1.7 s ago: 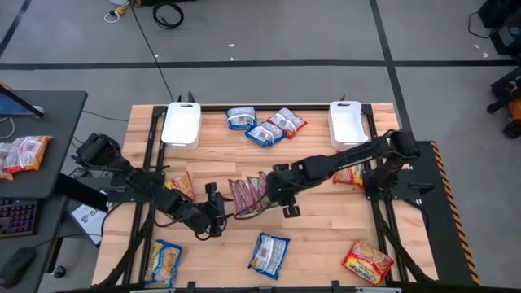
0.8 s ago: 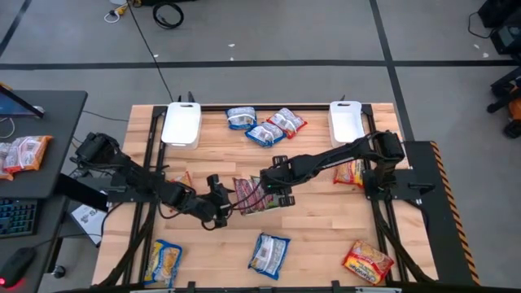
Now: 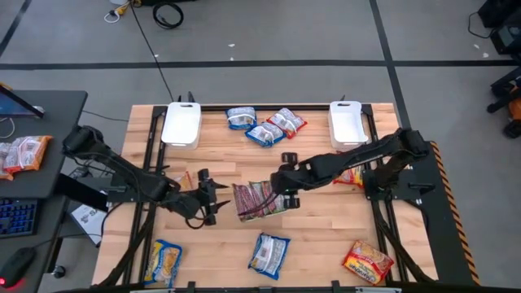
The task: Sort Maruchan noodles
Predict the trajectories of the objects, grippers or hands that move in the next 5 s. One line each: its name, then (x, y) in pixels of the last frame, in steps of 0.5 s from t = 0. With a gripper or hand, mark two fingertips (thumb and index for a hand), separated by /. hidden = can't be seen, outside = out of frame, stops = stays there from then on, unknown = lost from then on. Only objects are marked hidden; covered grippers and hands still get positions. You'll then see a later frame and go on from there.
red and yellow noodle packet: (349, 171) (349, 171) (349, 171) (342, 174) (306, 179) (303, 178) (296, 175) (289, 173) (314, 132) (342, 109) (346, 111)
robot's left gripper: (228, 188)/(230, 201) (218, 210)/(218, 224) (213, 220)/(213, 233) (213, 219)/(214, 233) (213, 219)/(214, 232) (210, 216)/(211, 229) (209, 204)/(212, 215) (213, 201)/(217, 212) stops
robot's right gripper: (279, 185)/(279, 177) (322, 160)/(327, 154) (347, 174)/(354, 170) (343, 176)/(349, 172) (311, 178)/(317, 174) (311, 183)/(324, 178) (295, 183)/(303, 181) (298, 177)/(298, 177) (321, 131)/(321, 131) (360, 106)/(360, 106) (350, 118)/(349, 118)

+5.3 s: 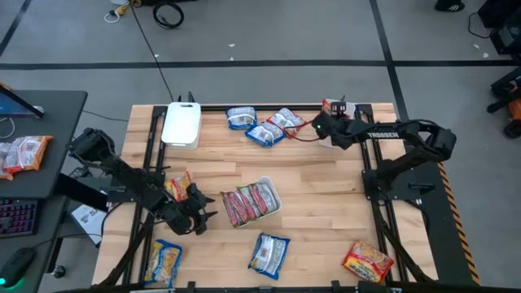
red and white noodle packet: (287, 122) (287, 122) (287, 122) (287, 122) (287, 122) (287, 122) (286, 121) (286, 119) (308, 143) (306, 178) (292, 184)
robot's left gripper: (215, 202)/(218, 212) (215, 201)/(218, 212) (215, 202)/(218, 213) (216, 203)/(218, 214) (217, 205)/(219, 216) (217, 205)/(219, 217) (217, 203)/(220, 214) (217, 199)/(221, 210) (220, 196)/(224, 207) (223, 195)/(226, 206) (223, 200)/(225, 211)
robot's right gripper: (338, 115)/(338, 115) (340, 114)/(340, 112) (340, 118)/(342, 108) (337, 117)/(340, 105) (297, 128)/(303, 115) (289, 133)/(292, 123) (291, 125)/(291, 125) (293, 117)/(293, 117) (315, 144)/(315, 144) (320, 186)/(320, 186) (284, 168)/(286, 165)

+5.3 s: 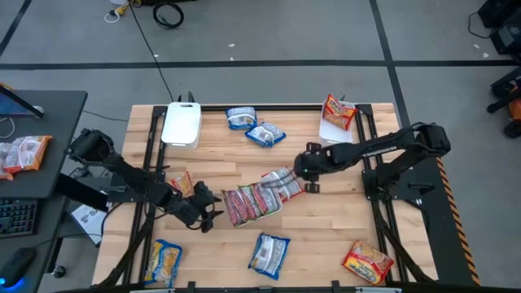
red and yellow noodle packet: (339, 112) (339, 112) (339, 112) (339, 112) (339, 112) (339, 112) (338, 112) (334, 114) (331, 116) (326, 118) (321, 120)
red and white noodle packet: (282, 184) (286, 182) (289, 181) (291, 180) (292, 178) (305, 156) (314, 140) (318, 136) (321, 133) (324, 131) (327, 130)
white plastic bin: (337, 125) (337, 125) (337, 125) (337, 125) (337, 125) (337, 125) (335, 126) (331, 128) (327, 130) (323, 130) (318, 130)
robot's left gripper: (222, 200)/(224, 211) (222, 196)/(225, 207) (222, 195)/(225, 206) stops
robot's right gripper: (303, 173)/(303, 166) (296, 205)/(296, 200) (296, 192)/(293, 184) (297, 197)/(295, 185) (296, 189)/(295, 180) (302, 164)/(302, 163) (332, 129)/(333, 128) (344, 123)/(345, 122) (321, 135)/(321, 134) (316, 131)/(317, 131) (320, 121)/(320, 120)

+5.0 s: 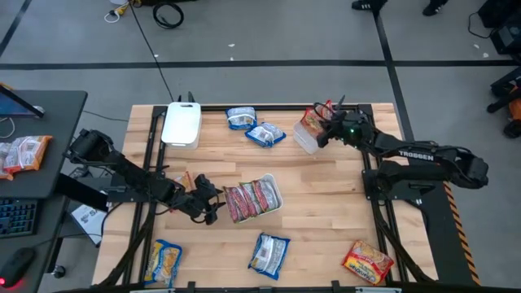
red and yellow noodle packet: (367, 262) (367, 262) (367, 262) (367, 262) (367, 262) (367, 262) (361, 262) (354, 252) (348, 239) (342, 226) (344, 224)
hand on the right: outside outside outside outside outside outside outside outside outside (245, 12)/(248, 15) (282, 31)/(286, 35)
robot's left gripper: (223, 192)/(227, 203) (223, 192)/(227, 203) (223, 193)/(227, 204) (223, 196)/(226, 207) (223, 197)/(225, 208) (223, 199)/(225, 211) (224, 205)/(225, 217) stops
robot's right gripper: (320, 121)/(320, 120) (327, 126)/(328, 126) (330, 125)/(337, 121) (317, 122)/(324, 116) (296, 199)/(299, 190) (334, 280)/(335, 270) (358, 282)/(359, 272) (321, 215)/(321, 207) (318, 213)/(318, 204) (325, 218)/(326, 208) (336, 219)/(334, 208)

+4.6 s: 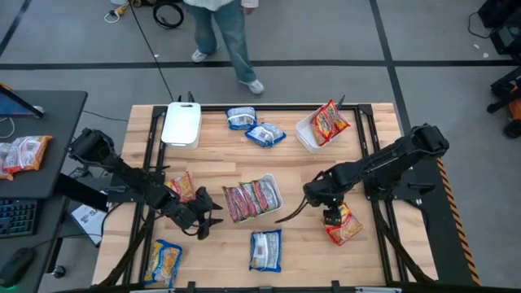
red and yellow noodle packet: (341, 224) (345, 225) (338, 223) (314, 186) (312, 126) (313, 125) (310, 122) (315, 121) (319, 122) (317, 130) (322, 129)
hand on the left: outside (215, 44)/(210, 47) (253, 75)/(248, 78) (350, 88)/(345, 93) (428, 103)/(423, 108) (475, 156)/(471, 162) (461, 202)/(461, 208) outside outside outside outside
hand on the right: (245, 12)/(248, 15) (291, 35)/(295, 40) (334, 20)/(338, 23) outside (460, 54)/(465, 56) outside outside outside outside outside outside
robot's right gripper: (330, 220)/(330, 208) (338, 220)/(337, 210) (331, 216)/(331, 215) (315, 177)/(316, 177) (329, 116)/(329, 116) (319, 132)/(320, 132) (315, 121)/(315, 121) (321, 127)/(321, 127) (325, 128)/(325, 128) (317, 134)/(317, 134) (324, 125)/(325, 124)

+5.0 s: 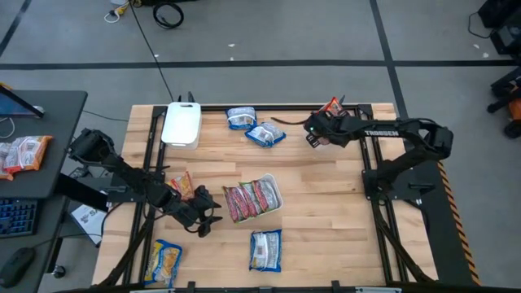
red and yellow noodle packet: (332, 117) (333, 117) (334, 115) (335, 114) (336, 114) (339, 114) (345, 112) stops
red and yellow noodle packet: (322, 129) (321, 129) (322, 127) (322, 127) (323, 128) (326, 128) (335, 127) (340, 130) (338, 129) (341, 128) (346, 127)
white plastic bin: (326, 129) (325, 129) (326, 128) (326, 127) (327, 126) (329, 126) (337, 126) (340, 126) (341, 126) stops
robot's right gripper: (324, 125)/(325, 124) (312, 136)/(317, 132) (314, 143)/(314, 143) (316, 143)/(323, 138) (314, 129)/(315, 128) (320, 135)/(321, 135) (330, 134)/(330, 134) (336, 135)/(336, 135) (335, 134)/(339, 131) (332, 136)/(337, 135) (334, 137)/(334, 137)

